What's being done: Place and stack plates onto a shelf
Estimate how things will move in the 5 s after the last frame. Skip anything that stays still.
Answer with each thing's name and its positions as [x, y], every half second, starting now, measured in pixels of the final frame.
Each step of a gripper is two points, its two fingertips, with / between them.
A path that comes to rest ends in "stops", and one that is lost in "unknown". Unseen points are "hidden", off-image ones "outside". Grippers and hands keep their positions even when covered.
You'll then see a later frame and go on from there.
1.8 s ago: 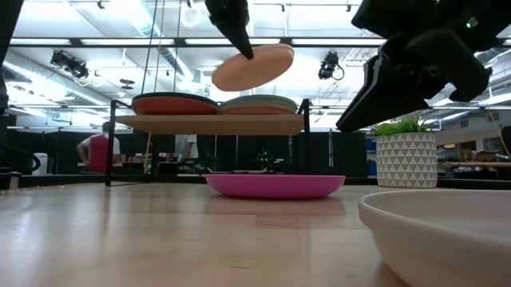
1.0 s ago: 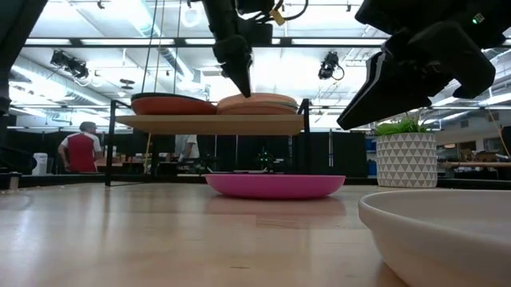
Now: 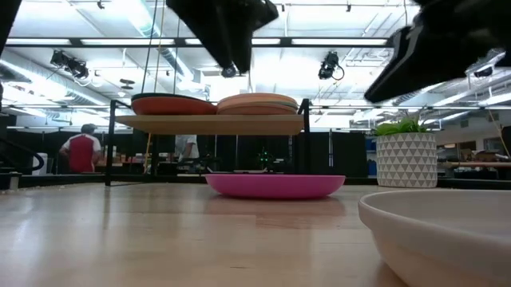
magenta plate: [275, 185] [275, 185] [275, 185] [266, 171] [251, 90] [207, 35] [176, 77] [175, 98] stops
robot's left gripper: [245, 75]/[228, 71] [277, 117]/[266, 117] [294, 157]/[287, 162] [267, 193]/[263, 200] [243, 69]/[242, 69] [171, 15]/[171, 15] [178, 70]/[178, 70] [186, 86]/[186, 88] [237, 30]/[231, 24] [223, 27]/[205, 19] [220, 41]/[201, 37]
robot's right gripper: [368, 103]/[365, 101] [376, 86]/[373, 85] [398, 87]/[396, 86] [395, 85]/[393, 84] [393, 85]/[391, 84] [379, 79]/[378, 78] [369, 73]/[368, 73] [365, 75]/[364, 75] [370, 84]/[367, 83] [414, 124]/[405, 127] outside

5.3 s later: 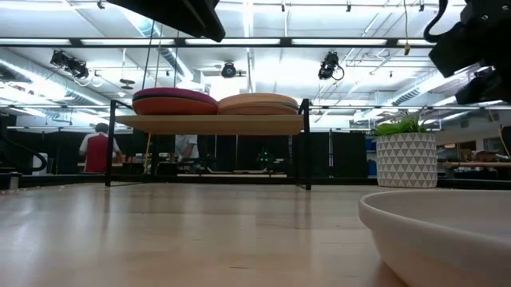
blue plate: hidden hidden hidden hidden [459, 73] [423, 38] [398, 29] [372, 17] [360, 3] [301, 1] [209, 26]
robot's left gripper: [223, 39]/[204, 34] [220, 42]/[202, 38] [220, 42]/[201, 37] [220, 28]/[198, 26] outside/[247, 18] outside/[299, 35] outside/[308, 40] [323, 19]/[314, 37] [322, 14]/[316, 27] outside [188, 27]/[187, 32]
robot's right gripper: outside outside outside outside [448, 114]/[448, 115] [408, 101]/[408, 102] [393, 91]/[393, 92] [367, 77]/[367, 82] [366, 48]/[365, 68] [357, 60]/[359, 78] [344, 53]/[346, 68]

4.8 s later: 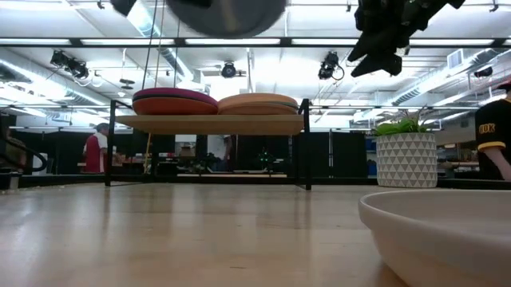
blue plate: [228, 5] [184, 59] [177, 79] [182, 84] [176, 94] [176, 94] hidden hidden hidden hidden hidden
beige plate: [479, 238] [479, 238] [479, 238] [479, 238] [479, 238] [479, 238] [479, 238] [479, 238] [479, 238] [479, 236] [469, 231]
robot's left gripper: outside/[211, 4] [177, 71]/[175, 75] [182, 80]/[179, 86] [196, 64]/[196, 70] [203, 61]/[202, 61] [245, 52]/[228, 51] [300, 84]/[262, 102] [367, 106]/[306, 138] [420, 145]/[337, 192] [399, 193]/[344, 222] [346, 226]/[344, 227]
robot's right gripper: [350, 61]/[353, 75] [336, 36]/[336, 53] [338, 37]/[337, 54] [338, 37]/[337, 54] [340, 35]/[338, 53] [340, 37]/[338, 54] [333, 52]/[334, 68] [334, 59]/[335, 75] stops

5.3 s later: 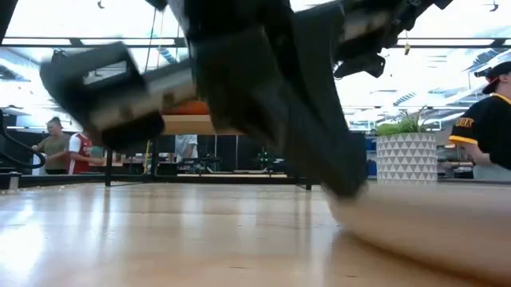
beige plate: [457, 226] [451, 227] [446, 228] [444, 217] [312, 83] [286, 70] [273, 78] [262, 91] [258, 95] stops
robot's left gripper: [354, 186]/[353, 187] [332, 65]/[332, 66] [368, 189]/[322, 213] [342, 224]/[338, 226] [255, 80]/[252, 80] [258, 66]/[257, 66] [267, 69]/[267, 69] [262, 81]/[262, 81] [265, 69]/[264, 70] [257, 37]/[252, 33] [200, 53]/[195, 51]
robot's right gripper: [334, 60]/[335, 76] [337, 61]/[338, 76] [334, 59]/[335, 74] [335, 59]/[336, 75] [362, 70]/[361, 82] [376, 57]/[374, 71] [388, 65]/[382, 83] [378, 65]/[371, 83] [378, 65]/[371, 83] [386, 49]/[378, 66] [384, 55]/[377, 68]

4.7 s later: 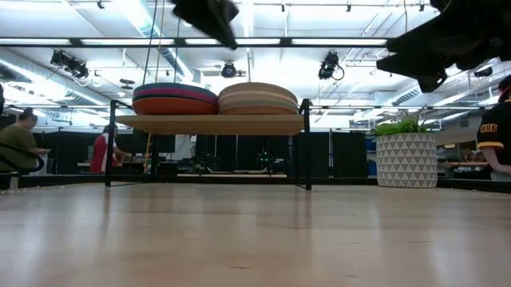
robot's left gripper: [237, 48]/[231, 46] [176, 45]/[171, 42] [151, 57]/[145, 53] [141, 87]/[135, 84] [128, 95]/[121, 93] [103, 76]/[91, 74] [91, 130]/[79, 129] [112, 77]/[102, 72] stops
robot's right gripper: [383, 49]/[375, 65] [387, 56]/[381, 69] [399, 62]/[394, 73] [402, 71]/[398, 81] [405, 80]/[400, 89] [411, 33]/[402, 44] [400, 59]/[396, 68] stops

